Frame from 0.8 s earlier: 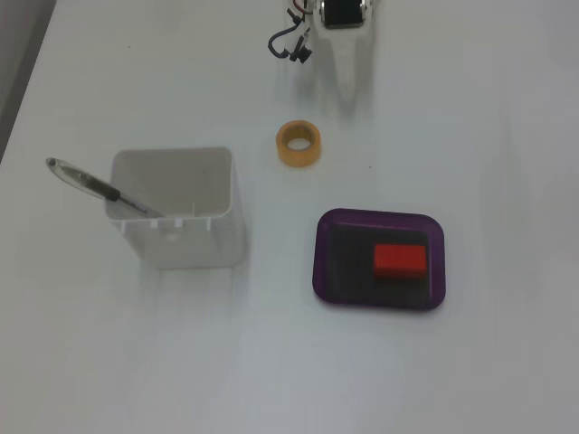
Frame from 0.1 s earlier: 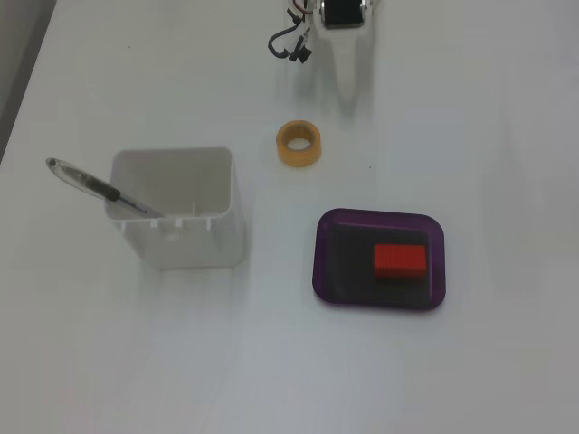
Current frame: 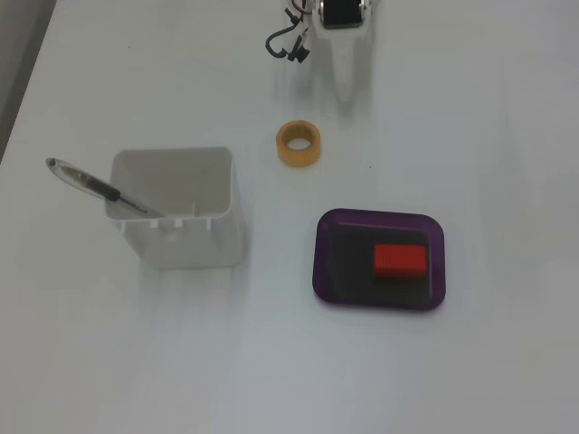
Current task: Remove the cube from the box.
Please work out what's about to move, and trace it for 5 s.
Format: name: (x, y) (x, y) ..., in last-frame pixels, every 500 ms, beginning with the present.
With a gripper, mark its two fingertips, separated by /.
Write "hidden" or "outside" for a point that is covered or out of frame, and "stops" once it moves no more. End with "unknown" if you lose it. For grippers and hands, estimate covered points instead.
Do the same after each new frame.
red block: (400, 261) (400, 261) (400, 261) (400, 262) (401, 265) (407, 243) (392, 216) (392, 145) (391, 158) (393, 161) (395, 162)
gripper: (346, 94)/(346, 94) (360, 69)/(360, 69) (402, 173)/(406, 184) (406, 243)/(411, 260) (382, 262)/(384, 273) (389, 243)/(391, 250) (375, 220)/(376, 227) (373, 154)/(373, 161) (382, 155)/(383, 162) (383, 162)/(384, 172) (392, 132)/(395, 143)

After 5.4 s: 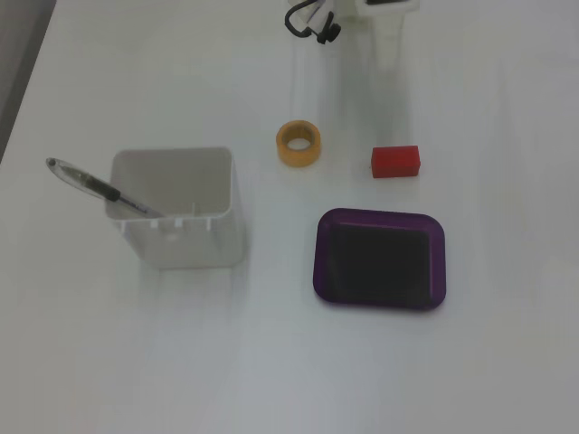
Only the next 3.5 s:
gripper: (387, 83)/(390, 90) (371, 77)/(373, 84) (367, 92)/(369, 97) (366, 89)/(366, 90) (354, 91)/(354, 91) stops

